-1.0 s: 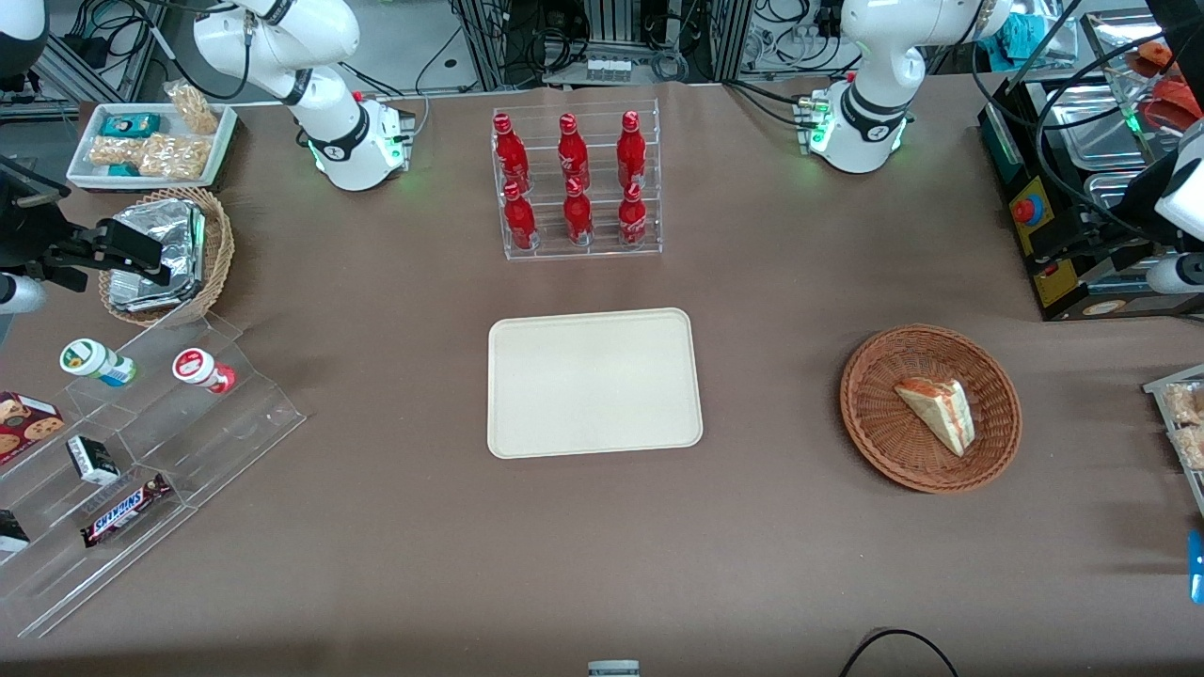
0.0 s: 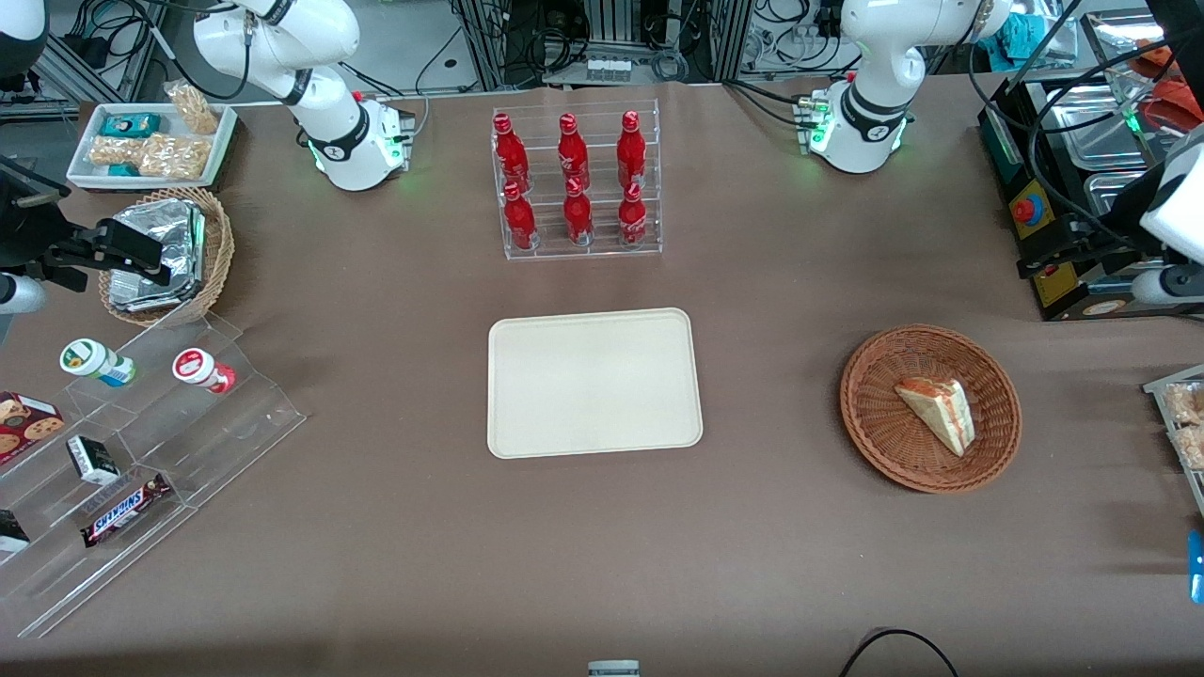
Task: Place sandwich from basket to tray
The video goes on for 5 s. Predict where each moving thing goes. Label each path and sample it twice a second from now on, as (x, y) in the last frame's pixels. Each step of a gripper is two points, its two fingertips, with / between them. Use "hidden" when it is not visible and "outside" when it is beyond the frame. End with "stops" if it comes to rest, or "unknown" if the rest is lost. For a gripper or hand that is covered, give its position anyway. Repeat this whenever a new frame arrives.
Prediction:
triangular sandwich: (939, 412) (939, 412) (939, 412) (939, 412) (939, 412) (931, 409) (868, 400) (733, 394) (629, 386) (596, 382) (593, 382)
gripper: (1023, 272)/(1099, 267) (983, 322)/(1052, 317) (937, 368)/(996, 362) (935, 395)/(978, 367) (930, 413)/(963, 379) (934, 402)/(945, 391) (880, 378)/(889, 376) (717, 375)/(725, 373) (610, 364)/(618, 362) (588, 360)/(596, 358) (567, 363)/(602, 357)

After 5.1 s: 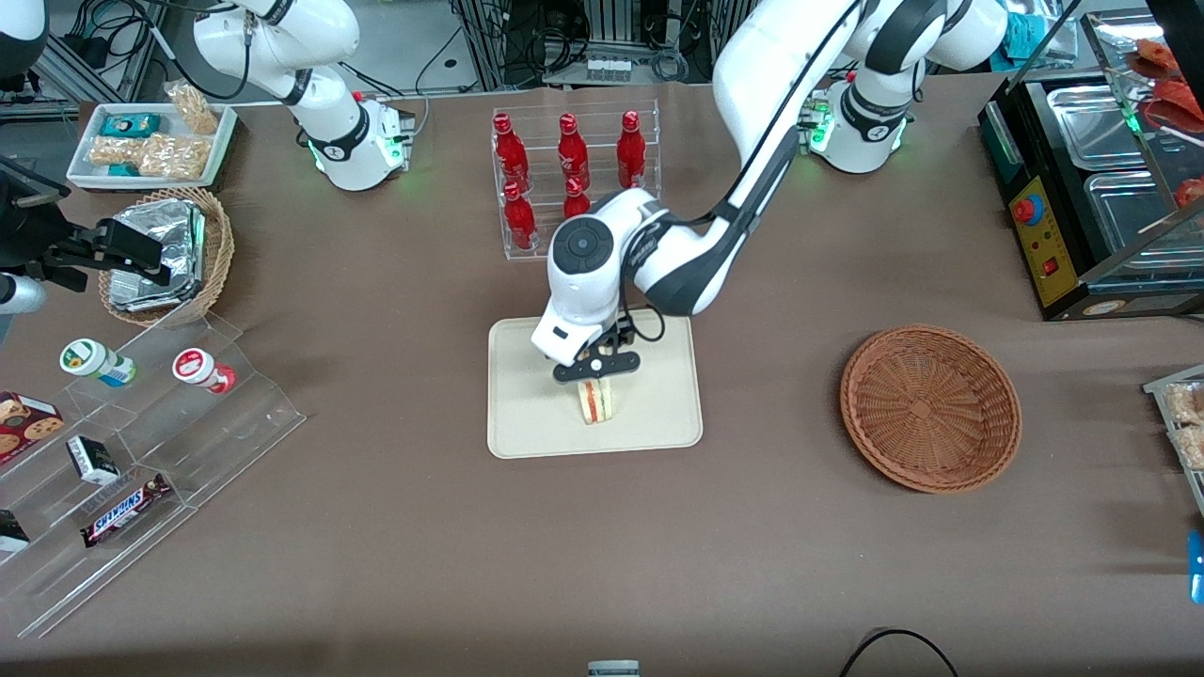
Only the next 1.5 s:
gripper: (568, 359)/(611, 351) (650, 361)/(703, 340) (754, 358)/(812, 343) (857, 314)/(921, 305)

